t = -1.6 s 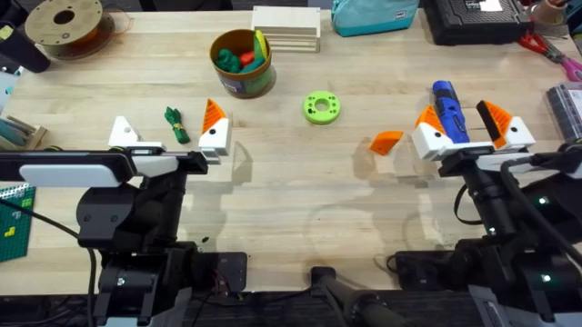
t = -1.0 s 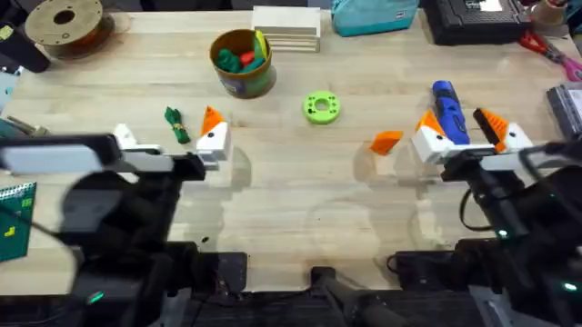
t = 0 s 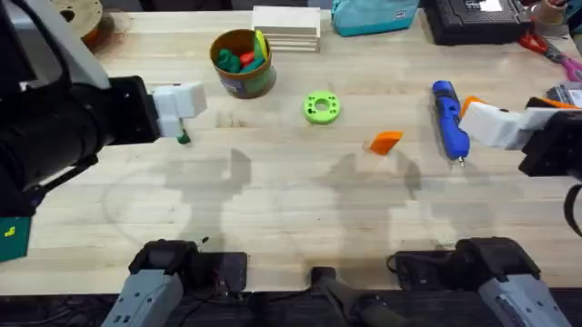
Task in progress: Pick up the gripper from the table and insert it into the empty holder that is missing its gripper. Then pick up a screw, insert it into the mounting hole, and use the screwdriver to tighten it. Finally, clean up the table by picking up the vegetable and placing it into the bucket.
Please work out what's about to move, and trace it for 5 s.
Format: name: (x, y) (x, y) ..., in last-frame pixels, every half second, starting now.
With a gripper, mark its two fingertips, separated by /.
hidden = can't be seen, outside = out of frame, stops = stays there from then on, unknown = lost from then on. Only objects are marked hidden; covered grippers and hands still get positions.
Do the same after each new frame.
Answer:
left gripper: (175, 87)/(192, 85) (166, 85)/(212, 85) (158, 83)/(232, 85) (152, 86)/(247, 88) (160, 104)/(246, 104) (180, 113)/(259, 120) (198, 115)/(274, 135) (216, 116)/(288, 149) (224, 117)/(295, 157) (226, 118)/(296, 160) (227, 118)/(296, 162)
right gripper: (470, 96)/(532, 98) (470, 96)/(532, 98) (470, 96)/(532, 98) (470, 96)/(532, 98) (470, 96)/(532, 98) (470, 96)/(532, 98) (470, 96)/(532, 98) (470, 96)/(532, 98) (447, 114)/(488, 109) (408, 144)/(414, 127) (384, 156)/(377, 137)

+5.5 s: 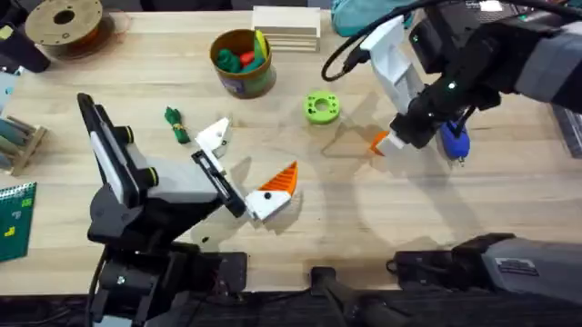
orange gripper finger: (386, 143) (394, 125) (369, 58) (291, 112) (268, 129) (252, 133) (244, 133) (238, 131) (232, 130) (226, 129) (221, 128)
left gripper: (227, 118)/(296, 162) (227, 118)/(296, 162) (227, 118)/(296, 162) (227, 118)/(296, 162) (227, 118)/(296, 162) (227, 118)/(296, 162) (224, 117)/(294, 160) (223, 117)/(294, 159) (219, 117)/(291, 155) (215, 116)/(288, 150) (210, 115)/(284, 145)
right gripper: (386, 148)/(381, 139) (396, 130)/(391, 122) (369, 55)/(371, 64) (292, 106)/(295, 116) (272, 120)/(277, 132) (257, 122)/(263, 135) (247, 121)/(254, 135) (240, 120)/(248, 134) (233, 119)/(241, 132) (226, 117)/(234, 131) (220, 116)/(228, 129)

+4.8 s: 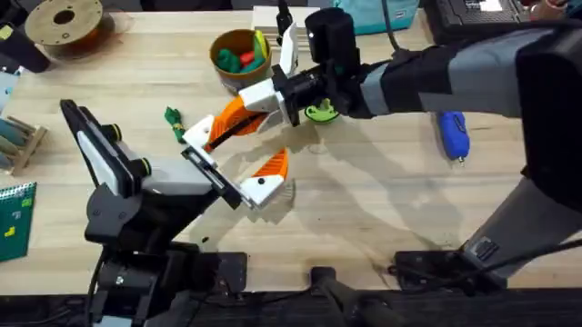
orange gripper finger: (223, 129) (219, 127) (215, 125) (221, 128) (221, 128) (225, 130) (235, 134) (240, 136) stops
left gripper: (212, 115)/(286, 147) (207, 114)/(282, 143) (202, 113)/(278, 138) (209, 114)/(285, 145) (209, 114)/(285, 145) (241, 116)/(288, 150) (260, 123)/(296, 161) (266, 126)/(299, 167) stops
right gripper: (222, 116)/(230, 130) (216, 114)/(226, 128) (211, 113)/(221, 126) (218, 114)/(227, 128) (218, 114)/(227, 128) (216, 113)/(230, 124) (214, 107)/(230, 121) (230, 78)/(254, 98) (266, 85)/(289, 96) (294, 115)/(309, 111) (304, 116)/(312, 110)

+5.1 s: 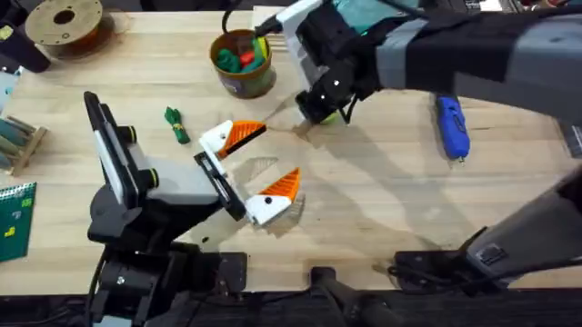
right gripper: (306, 116)/(313, 109) (308, 114)/(312, 110) (308, 105)/(312, 102) (297, 88)/(301, 85) (225, 112)/(229, 110) (219, 128)/(224, 125) (220, 135)/(225, 132) stops

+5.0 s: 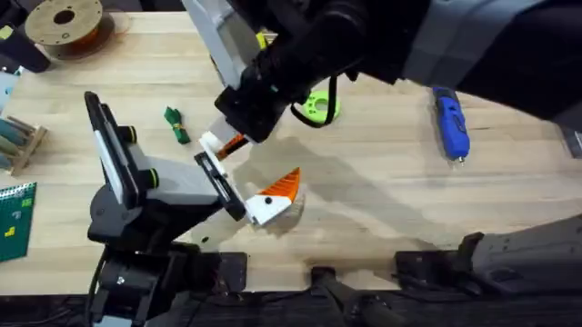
orange gripper finger: (240, 136) (240, 136) (240, 136) (240, 136) (243, 139) (256, 156) stops
small black screw: hidden hidden hidden (224, 136) (226, 139) (238, 157) stops
blue electric screwdriver: (451, 121) (451, 121) (451, 121) (451, 121) (451, 121) (451, 121) (451, 121) (451, 121) (451, 121) (452, 120) (467, 104)
left gripper: (266, 126)/(299, 167) (266, 126)/(299, 167) (266, 127)/(299, 167) (266, 128)/(300, 167) (268, 131)/(297, 165) (281, 145)/(283, 148) stops
right gripper: (221, 137)/(226, 134) (221, 138)/(226, 134) (237, 134)/(249, 123) (281, 112)/(297, 97) (351, 150)/(370, 127) (358, 163)/(377, 143) (381, 146)/(402, 129) (404, 128)/(426, 115) (427, 110)/(451, 102) (433, 107)/(454, 102) (451, 86)/(473, 84)

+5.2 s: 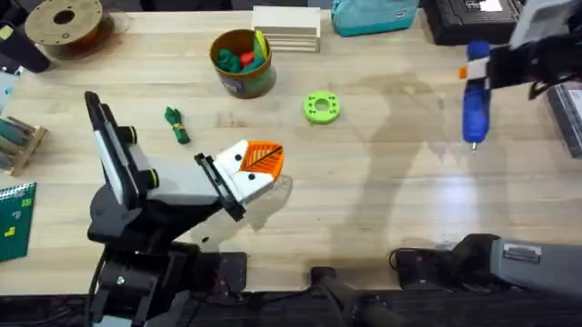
blue electric screwdriver: (476, 94) (526, 72) (475, 63) (363, 62) (273, 64) (235, 68) (227, 73) (227, 73) (226, 73) hidden hidden
right gripper: (462, 74)/(485, 73) (514, 42)/(538, 40) (482, 20)/(511, 13) (359, 24)/(394, 5) (254, 33)/(293, 4) (209, 41)/(249, 9) (199, 51)/(238, 15) (198, 50)/(237, 15) (197, 50)/(236, 15) (262, 65)/(287, 36) (327, 80)/(338, 57)

